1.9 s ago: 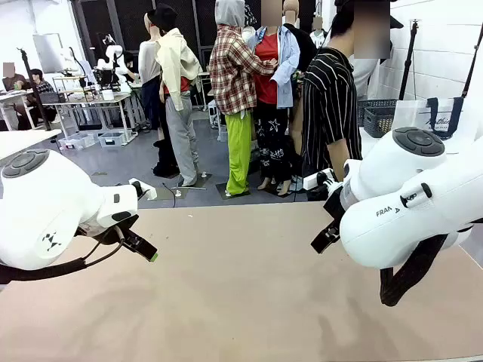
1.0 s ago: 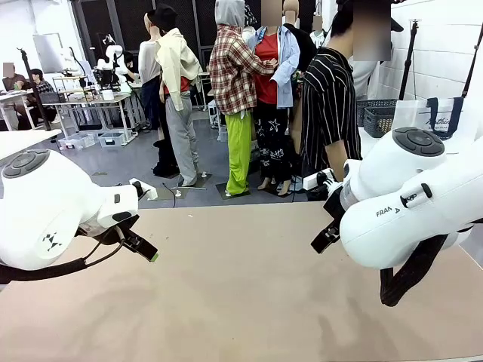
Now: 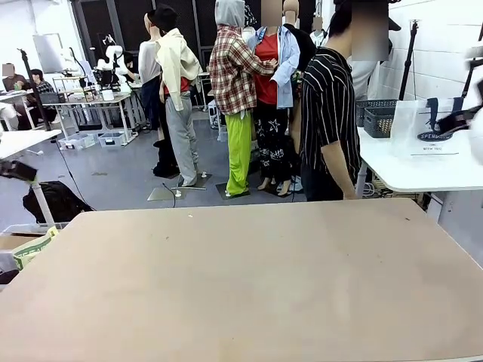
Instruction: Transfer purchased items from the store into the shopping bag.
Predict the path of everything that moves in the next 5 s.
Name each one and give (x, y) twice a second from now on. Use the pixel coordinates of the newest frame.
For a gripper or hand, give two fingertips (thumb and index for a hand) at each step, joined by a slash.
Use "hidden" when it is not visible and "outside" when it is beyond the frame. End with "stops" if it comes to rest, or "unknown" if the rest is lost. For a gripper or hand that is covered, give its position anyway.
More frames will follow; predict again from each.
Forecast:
white shopping bag with navy handles: (434, 128) (434, 128) (434, 128) (438, 127) (429, 120) (410, 113) (383, 119) (326, 138) (277, 155) (248, 175) (230, 204)
hand on the left: outside (392, 125)/(395, 130) (409, 104)/(417, 108) (405, 122)/(414, 125) (391, 123)/(401, 124) (367, 118)/(377, 119) (333, 121)/(343, 123) (288, 131)/(295, 133) (257, 140)/(257, 143) (247, 151)/(239, 156) (235, 165)/(227, 172)
hand on the right: outside outside outside outside outside outside (333, 183)/(337, 188) (324, 193)/(329, 199) (324, 201)/(328, 208) (331, 204)/(334, 212) outside
robot's left gripper: (33, 181)/outside outside stops
robot's right gripper: outside/(447, 132) outside stops

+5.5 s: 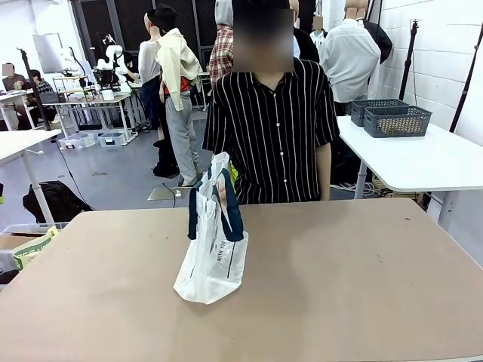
hand on the left: (223, 179)/(214, 189) outside outside outside outside outside outside (342, 153)/(344, 160) (376, 125)/(380, 131) (383, 120)/(387, 126) (391, 115)/(395, 121)
hand on the right: outside outside outside outside outside (312, 197)/(318, 201) (306, 185)/(310, 190) outside outside outside outside
robot's left gripper: outside (8, 196)/outside (97, 158)/(66, 160) (111, 158)/(82, 161) (164, 137)/(138, 143) (195, 133)/(171, 141) (209, 147)/(184, 154) (218, 159)/(193, 165) (217, 164)/(192, 169) (215, 172)/(194, 176) (210, 177)/(201, 179)
robot's right gripper: outside outside (419, 134)/(380, 136) (400, 139)/(363, 141) (334, 151)/(299, 149) (300, 159)/(267, 152) (280, 178)/(245, 171) (252, 196)/(216, 188) (244, 206)/(209, 197) (242, 209)/(210, 201) (232, 211)/(218, 207)

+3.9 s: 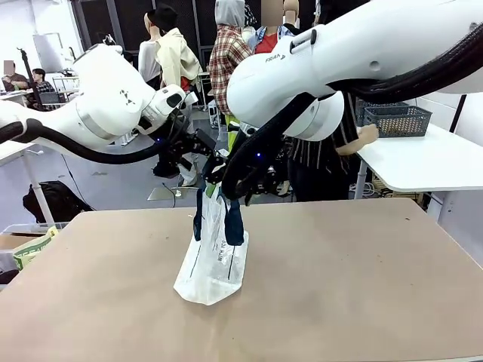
white shopping bag with navy handles: (213, 234) (212, 233) (212, 232) (211, 231) (206, 225) (200, 219) (196, 219) (195, 223) stops
dark gray plastic basket: (397, 121) (397, 121) (397, 121) (397, 121) (388, 121) (380, 121) (367, 126) (337, 144) (314, 163) (314, 180) (314, 203)
brown spiral notebook: (401, 124) (401, 124) (401, 124) (401, 124) (392, 124) (384, 123) (370, 129) (338, 146) (314, 165) (312, 186) (311, 208)
yellow utility knife: hidden hidden hidden hidden hidden hidden hidden hidden hidden (285, 181) (279, 203)
hand on the left: (374, 126)/(378, 132) (382, 121)/(386, 127) (389, 116)/(394, 122) (397, 111)/(402, 118) (382, 111)/(386, 119) (366, 112)/(371, 119) (346, 116)/(351, 126) (306, 135)/(308, 147) (278, 153)/(277, 165) (278, 157)/(275, 171) (273, 171)/(270, 188)
hand on the right: outside outside outside outside outside outside outside outside outside (340, 144)/(351, 161) (338, 160)/(350, 179)
robot's left gripper: (217, 163)/(193, 168) (216, 169)/(193, 174) (211, 177)/(200, 179) (205, 179)/(204, 179) (190, 175)/(190, 175) (159, 170)/(158, 170) (151, 184)/(150, 184) (153, 187)/(152, 188) stops
robot's right gripper: (244, 204)/(209, 196) (244, 208)/(209, 200) (234, 210)/(216, 206) (226, 212)/(225, 212) (246, 204)/(245, 204) (250, 207)/(249, 206) (235, 211)/(234, 211) stops

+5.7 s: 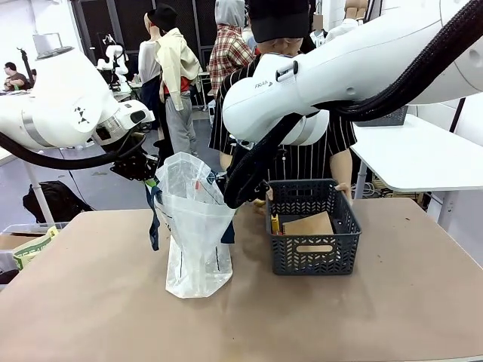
brown spiral notebook: (309, 232) (309, 232) (309, 232) (309, 232) (309, 232) (309, 232) (305, 228) (300, 221) hidden (194, 167) (190, 220)
hand on the left: (271, 197)/(266, 213) (272, 195)/(266, 219) (272, 195)/(266, 219) (272, 195)/(266, 219) (272, 195)/(266, 219) (316, 195)/(310, 213) (323, 210)/(314, 227) (274, 160)/(270, 173) (218, 110)/(211, 122) (197, 145)/(186, 159) (192, 186)/(185, 198)

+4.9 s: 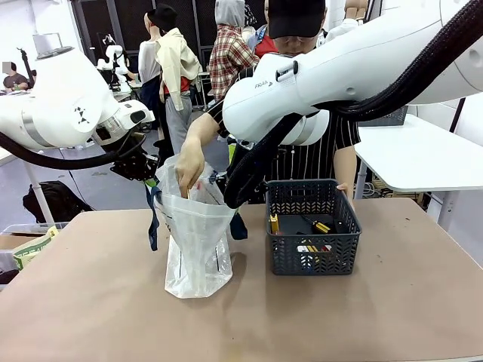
white tube with blue cap: (304, 255) (304, 255) (304, 255) (305, 214) hidden (186, 184) hidden hidden hidden hidden hidden
slim yellow and black tool: (312, 252) (312, 252) (312, 252) (311, 210) hidden (193, 182) hidden hidden hidden hidden hidden
yellow and black screwdriver: (318, 225) (318, 225) (318, 225) (318, 225) (318, 225) (318, 225) (318, 225) (318, 225) (318, 225) (306, 225) (306, 201)
flat black case: (322, 228) (322, 228) (322, 228) (322, 228) (322, 228) (322, 228) (322, 228) (322, 228) (322, 228) (318, 229) (308, 224)
hand on the left: (192, 186)/(185, 198) outside (318, 232)/(304, 241) (312, 203)/(304, 215) (266, 155)/(261, 166) (208, 176)/(195, 185) (203, 182)/(186, 197) outside (328, 220)/(314, 235) (314, 225)/(310, 236) (302, 191)/(295, 205)

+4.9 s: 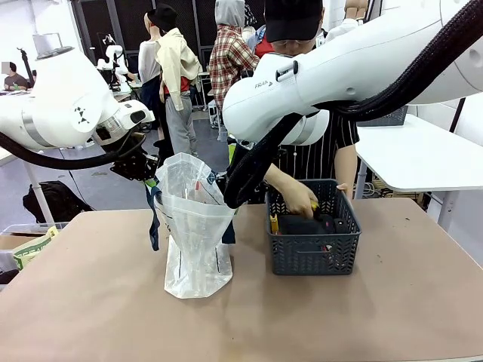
yellow and black screwdriver: (306, 201) hidden hidden (197, 181) hidden hidden hidden hidden hidden hidden hidden
flat black case: (308, 224) hidden hidden (196, 192) hidden hidden hidden hidden hidden hidden hidden
yellow utility knife: (275, 225) (275, 225) (275, 225) (275, 225) (275, 225) (275, 225) (275, 225) (274, 223) (274, 217) (276, 211) (277, 197)
small red and black tool: (278, 238) (278, 238) (278, 238) (278, 238) (278, 238) (278, 238) (278, 238) (278, 238) (278, 238) (281, 231) (282, 214)
hand on the left: (317, 203)/(311, 218) (240, 145)/(233, 152) (216, 167)/(205, 178) (203, 188)/(187, 197) (214, 164)/(200, 172) (246, 156)/(247, 168) (273, 224)/(284, 234) (272, 228)/(282, 235) (272, 224)/(277, 233) (274, 217)/(278, 225) (275, 202)/(279, 209)

